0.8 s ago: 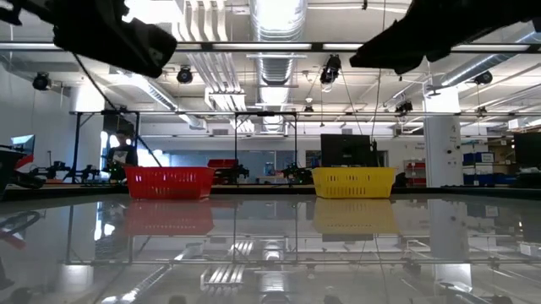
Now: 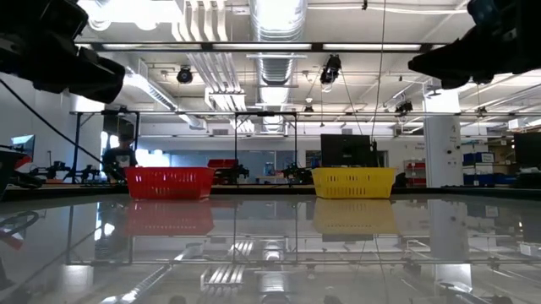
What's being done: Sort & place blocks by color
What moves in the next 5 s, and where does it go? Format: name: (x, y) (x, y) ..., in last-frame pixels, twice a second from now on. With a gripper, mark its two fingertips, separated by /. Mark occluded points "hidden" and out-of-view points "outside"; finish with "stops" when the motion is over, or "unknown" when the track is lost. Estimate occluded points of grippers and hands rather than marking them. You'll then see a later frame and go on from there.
robot's left gripper: (115, 74)/(114, 74) (104, 72)/(104, 72) (99, 57)/(99, 57) (101, 52)/(101, 52) (103, 60)/(102, 59) (103, 62)/(103, 61) stops
robot's right gripper: (412, 61)/(409, 63) (426, 68)/(425, 69) (430, 80)/(428, 81) stops

